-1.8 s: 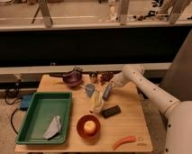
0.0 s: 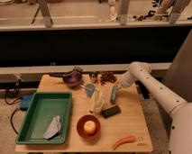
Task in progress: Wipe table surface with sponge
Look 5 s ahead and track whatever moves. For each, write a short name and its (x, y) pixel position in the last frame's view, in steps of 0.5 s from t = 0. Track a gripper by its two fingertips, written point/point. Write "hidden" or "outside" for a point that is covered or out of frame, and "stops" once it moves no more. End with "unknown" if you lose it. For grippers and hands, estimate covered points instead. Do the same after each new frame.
blue sponge: (114, 94) (115, 95) (116, 95) (120, 96) (127, 95) (125, 93) (118, 92) (115, 93) (116, 96) (121, 96) (126, 95)
robot's right gripper: (116, 88)/(115, 87) (116, 89)/(116, 88) (117, 90)/(116, 89) (122, 91)/(121, 90) (131, 91)/(130, 89) (128, 87)/(128, 85) (121, 87)/(120, 86) (116, 89)/(116, 88) (118, 91)/(117, 90) (124, 92)/(123, 91) (129, 91)/(128, 89)

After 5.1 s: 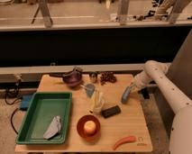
blue sponge: (126, 95) (125, 93) (119, 93) (115, 94) (114, 96) (119, 98) (125, 98) (126, 95) (123, 92) (120, 92) (120, 92)
robot's right gripper: (129, 91)/(129, 89) (129, 89)/(129, 87) (122, 89)/(122, 88) (117, 90)/(117, 88) (116, 92)/(115, 91) (122, 93)/(121, 91) (128, 93)/(127, 92) (132, 91)/(131, 89) (124, 88)/(124, 86) (122, 88)/(122, 87) (121, 88)/(121, 87)

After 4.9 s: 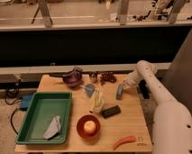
blue sponge: (120, 92) (120, 92) (120, 92) (120, 92) (119, 92) (119, 92) (113, 95) (109, 98) (110, 99) (116, 98) (122, 97)
robot's right gripper: (121, 88)/(121, 87) (121, 88)/(121, 87) (122, 88)/(121, 87) (122, 90)/(120, 85) (124, 94)/(119, 82) (122, 91)/(120, 86) (113, 91)/(112, 91) (110, 93)/(110, 92) (110, 94)/(110, 93) (118, 92)/(117, 91) (123, 92)/(123, 91)

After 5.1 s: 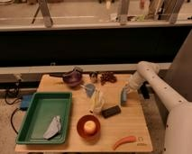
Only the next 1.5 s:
blue sponge: (124, 97) (121, 96) (119, 95) (117, 94)
robot's right gripper: (125, 92)/(124, 91) (128, 91)/(128, 90) (123, 89)/(123, 88) (116, 89)/(116, 88)

